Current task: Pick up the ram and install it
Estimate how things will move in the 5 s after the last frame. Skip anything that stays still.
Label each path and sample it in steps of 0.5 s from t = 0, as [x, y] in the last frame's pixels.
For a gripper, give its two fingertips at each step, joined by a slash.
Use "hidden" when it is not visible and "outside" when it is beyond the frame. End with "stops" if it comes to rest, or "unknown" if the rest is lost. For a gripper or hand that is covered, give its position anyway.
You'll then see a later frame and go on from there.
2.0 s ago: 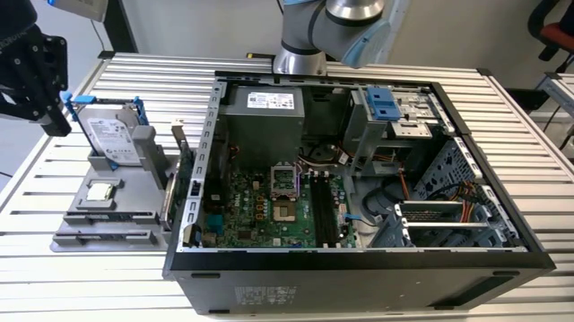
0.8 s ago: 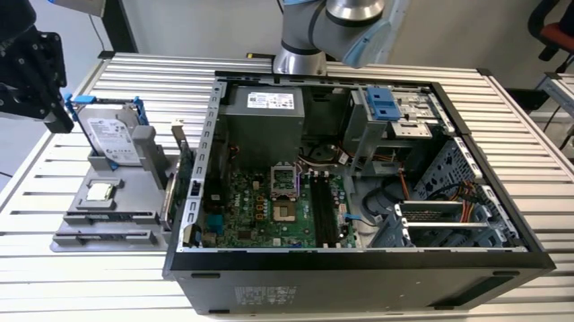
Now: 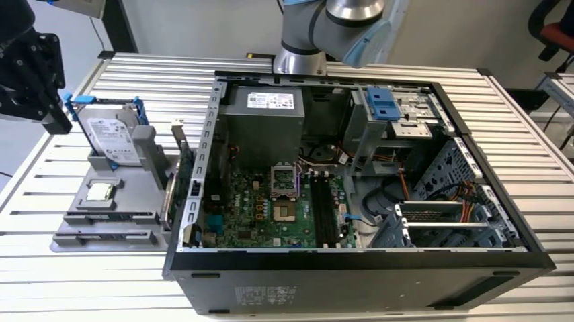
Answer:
gripper: [62, 129]/[62, 129] [62, 129]/[62, 129] [62, 129]/[62, 129] [70, 97]/[40, 148] [70, 97]/[40, 148] [71, 99]/[41, 150] [72, 104]/[44, 155] [73, 115]/[46, 168] [74, 121]/[47, 175] [75, 126]/[48, 179] [75, 126]/[49, 180]

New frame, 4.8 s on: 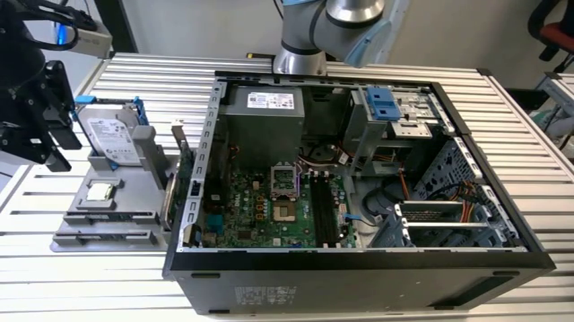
gripper: [75, 126]/[49, 179] [76, 128]/[50, 182] [78, 132]/[53, 186] [80, 137]/[55, 190] [82, 142]/[57, 196] [84, 146]/[61, 200] [86, 149]/[63, 202] [86, 149]/[63, 202] [87, 151]/[64, 204] [89, 156]/[66, 209] [89, 161]/[67, 215]

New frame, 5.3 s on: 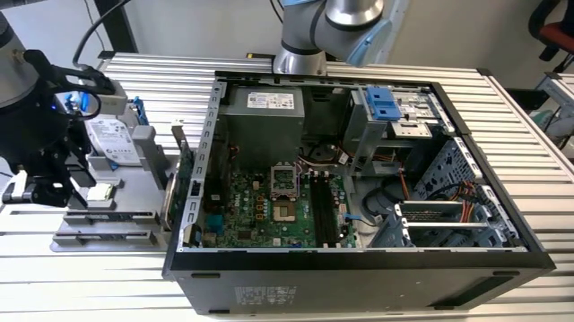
gripper: [89, 165]/[67, 219] [90, 166]/[69, 221] [91, 171]/[71, 227] [92, 178]/[72, 234] [93, 181]/[74, 237] [94, 186]/[75, 241] [95, 191]/[77, 247] [97, 195]/[79, 250] [100, 199]/[82, 253] [102, 202]/[85, 256] [106, 205]/[89, 259]

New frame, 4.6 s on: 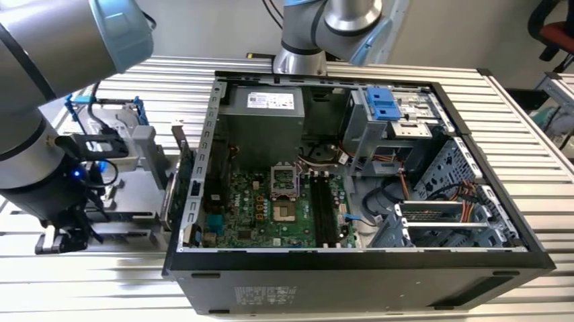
RAM stick: [104, 238] [104, 238] [104, 238] [104, 238] [104, 237] [105, 236] [105, 235] [106, 234] [105, 232] [104, 231] [98, 223]
gripper: [103, 203]/[86, 257] [106, 206]/[90, 259] [110, 208]/[94, 261] [112, 207]/[96, 258] [112, 206]/[97, 258] [112, 206]/[97, 258] [108, 234]/[108, 234] [108, 234]/[108, 234] [108, 234]/[108, 234] [106, 232]/[106, 232] [100, 225]/[100, 225]

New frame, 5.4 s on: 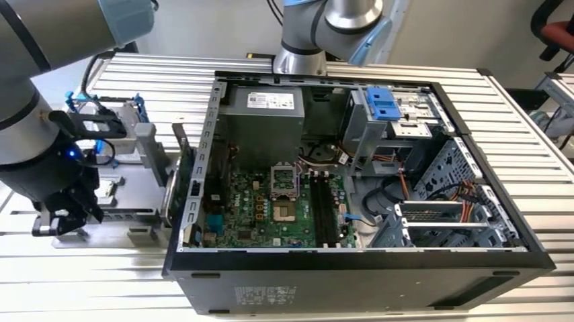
RAM stick: [92, 217] [90, 214] [90, 214] [89, 213] [88, 213] [88, 212] [86, 210] [83, 207] [79, 202] [72, 193] [65, 184]
gripper: [95, 219]/[95, 219] [92, 214]/[92, 214] [92, 214]/[92, 214] [91, 214]/[91, 214] [90, 213]/[90, 213] [89, 212]/[89, 212] [89, 211]/[89, 211] [86, 207]/[86, 207] [81, 201]/[81, 201] [75, 194]/[75, 194] [68, 185]/[68, 185]

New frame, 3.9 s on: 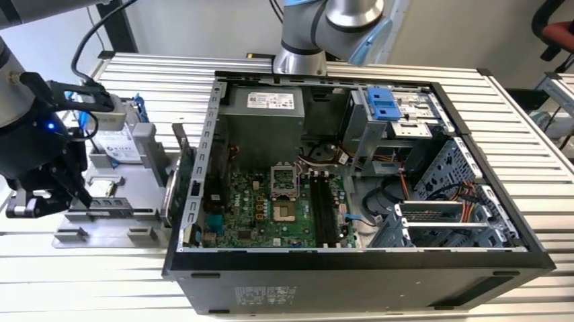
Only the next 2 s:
RAM stick: [81, 204] [74, 195] [66, 186] [59, 176] [52, 167]
gripper: [82, 203]/[82, 203] [76, 196]/[76, 196] [70, 187]/[70, 187] [62, 178]/[62, 178] [53, 167]/[53, 167]

